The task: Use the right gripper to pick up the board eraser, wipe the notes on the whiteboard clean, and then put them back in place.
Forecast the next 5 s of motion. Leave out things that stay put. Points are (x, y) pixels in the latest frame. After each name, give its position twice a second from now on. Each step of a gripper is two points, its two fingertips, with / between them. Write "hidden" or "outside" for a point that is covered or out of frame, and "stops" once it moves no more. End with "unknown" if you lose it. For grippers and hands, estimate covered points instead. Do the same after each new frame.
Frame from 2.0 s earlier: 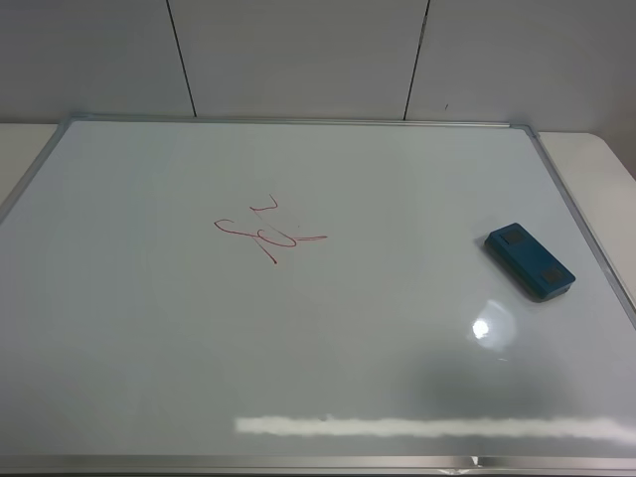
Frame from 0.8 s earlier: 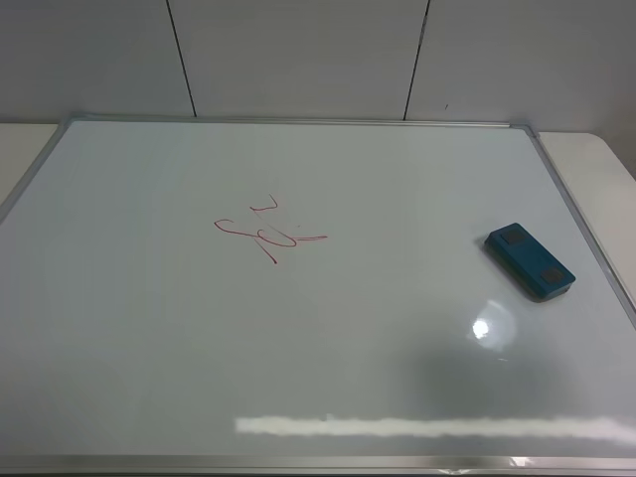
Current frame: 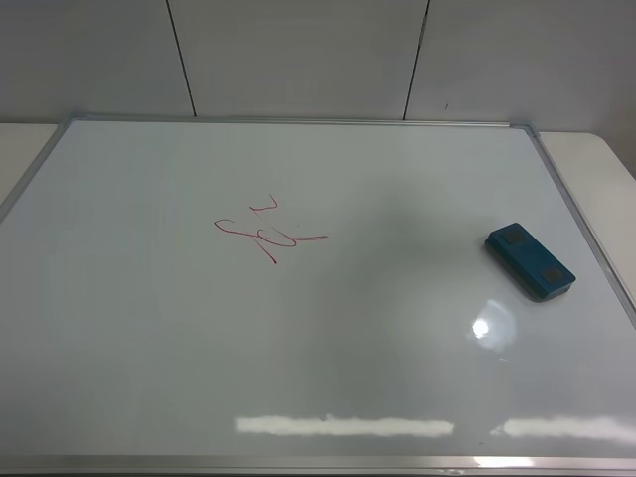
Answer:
blue board eraser: (530, 261) (530, 261) (530, 261) (530, 261) (530, 261) (530, 261) (530, 261) (530, 261) (528, 262) (528, 262) (509, 248)
black robot gripper: outside (561, 171)/(565, 168) (522, 220)/(527, 217) (504, 249)/(521, 239) (500, 264)/(536, 244) (494, 274)/(547, 246) (492, 272)/(547, 245) (498, 273)/(546, 249) (503, 272)/(542, 252) (505, 271)/(541, 252) (486, 255)/(523, 238)

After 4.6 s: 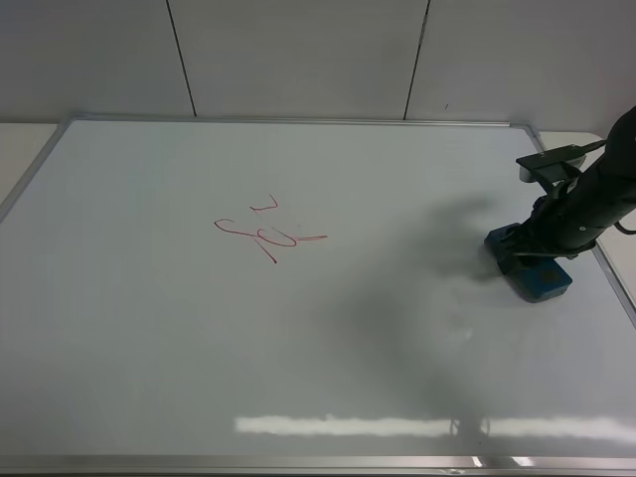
blue board eraser: (528, 262) (505, 244) (482, 226) (443, 221) (378, 246) (313, 236) (278, 241) (254, 249) (271, 233) (301, 215) (284, 218)
black robot gripper: (505, 271)/(541, 252) (481, 251)/(519, 234) (457, 231)/(497, 217) (419, 225)/(461, 214) (355, 249)/(394, 238) (290, 241)/(329, 228) (257, 247)/(295, 233) (232, 256)/(271, 241) (248, 238)/(288, 225) (278, 217)/(319, 209) (261, 221)/(303, 213)

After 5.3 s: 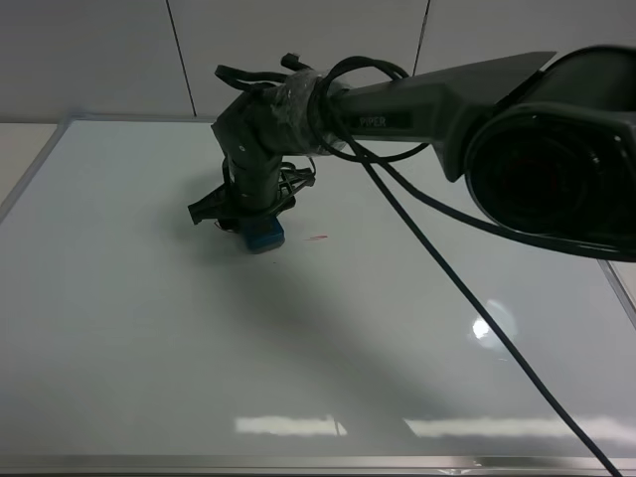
blue board eraser: (258, 226) (202, 230) (199, 233) (236, 220) (272, 207) (297, 218) (318, 243) (327, 250) (336, 257) (292, 272) (281, 269)
black robot gripper: (236, 231)/(277, 221) (180, 236)/(221, 224) (176, 238)/(218, 227) (213, 224)/(254, 213) (250, 209)/(291, 199) (274, 222)/(316, 211) (295, 246)/(338, 237) (304, 254)/(347, 244) (313, 262)/(356, 250) (268, 280)/(311, 265) (257, 277)/(300, 262)

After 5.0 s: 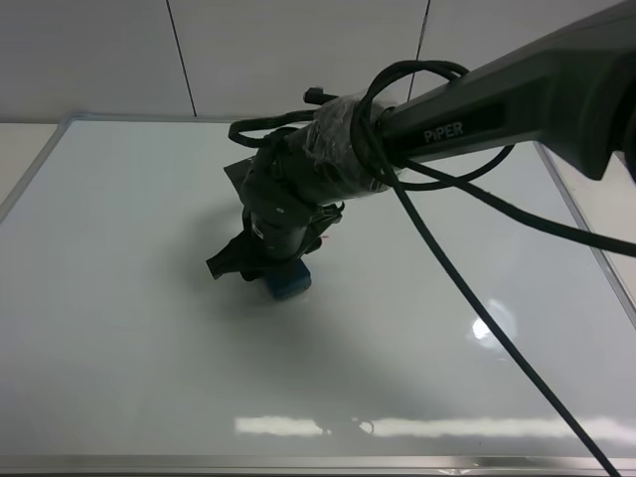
blue board eraser: (281, 269) (299, 267) (316, 264) (333, 261) (248, 228) (267, 231) (356, 244) (448, 258) (529, 258) (566, 265) (555, 277)
black robot gripper: (257, 277)/(300, 262) (275, 273)/(318, 260) (292, 269)/(336, 258) (309, 266)/(354, 255) (223, 232)/(269, 221) (241, 236)/(287, 223) (330, 247)/(378, 238) (421, 257)/(473, 252) (499, 256)/(554, 253) (535, 263)/(591, 260) (524, 277)/(580, 271)

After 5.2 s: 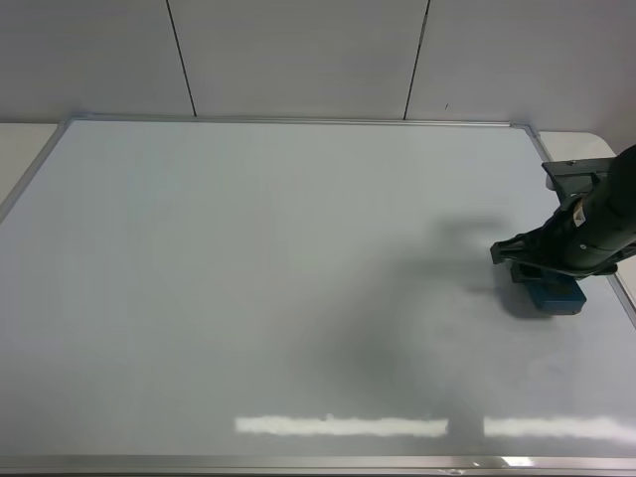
black robot gripper: (516, 281)/(569, 274) (514, 280)/(568, 273) (510, 281)/(573, 273) (498, 279)/(579, 270) (503, 251)/(584, 245) (544, 198)/(617, 198) outside outside outside outside outside

